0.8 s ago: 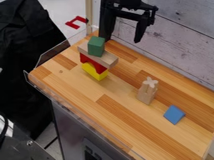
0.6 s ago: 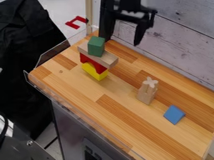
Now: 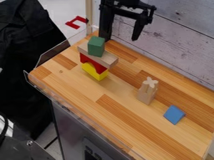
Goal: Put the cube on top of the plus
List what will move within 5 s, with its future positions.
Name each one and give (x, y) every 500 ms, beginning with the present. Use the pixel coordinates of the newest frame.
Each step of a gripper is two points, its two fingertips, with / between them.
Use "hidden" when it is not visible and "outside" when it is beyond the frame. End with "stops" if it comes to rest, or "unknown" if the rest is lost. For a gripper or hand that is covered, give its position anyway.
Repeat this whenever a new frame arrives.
green cube: (96, 46) (96, 46) (96, 46) (96, 46) (103, 42) (110, 36) (125, 33) (145, 50) (160, 65) (158, 69) (155, 74)
black robot gripper: (105, 35)/(134, 40) (84, 36)/(111, 40) (79, 38)/(106, 41) (80, 46)/(106, 49) (88, 44)/(111, 48) (98, 39)/(118, 42) (113, 36)/(131, 40) (133, 52)/(151, 58) (148, 67)/(166, 74) (146, 70)/(164, 78) (144, 75)/(161, 83)

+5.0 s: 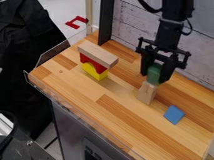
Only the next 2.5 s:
green cube: (155, 74) (153, 74) (150, 75) stops
black robot gripper: (144, 75)/(161, 83) (141, 76)/(159, 83) (139, 76)/(156, 83) (138, 74)/(157, 82) (143, 59)/(167, 68) (146, 48)/(175, 56)

